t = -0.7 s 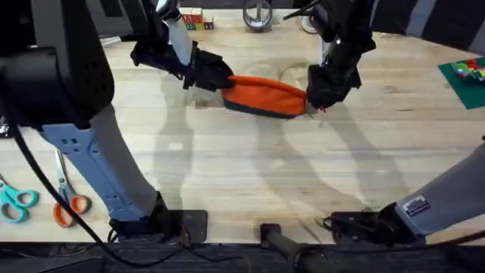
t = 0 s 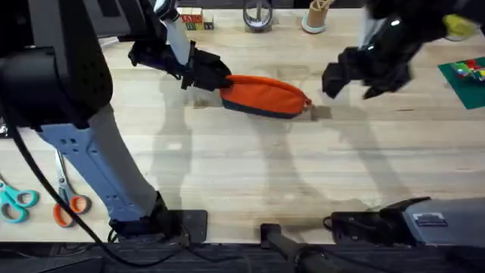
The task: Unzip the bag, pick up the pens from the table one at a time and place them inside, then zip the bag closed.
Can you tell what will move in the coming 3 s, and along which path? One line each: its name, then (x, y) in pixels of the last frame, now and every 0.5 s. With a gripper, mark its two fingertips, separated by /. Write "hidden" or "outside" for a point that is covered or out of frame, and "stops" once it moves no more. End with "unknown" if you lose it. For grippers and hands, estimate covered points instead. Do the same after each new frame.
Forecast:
robot's left gripper: (233, 79)/(233, 79) (232, 79)/(232, 79) (232, 79)/(232, 79) (232, 72)/(231, 86) (230, 66)/(230, 92) (222, 62)/(219, 94) (202, 57)/(212, 88)
robot's right gripper: (335, 94)/(362, 95) (340, 82)/(386, 85) (331, 86)/(374, 85) (318, 84)/(355, 79) stops

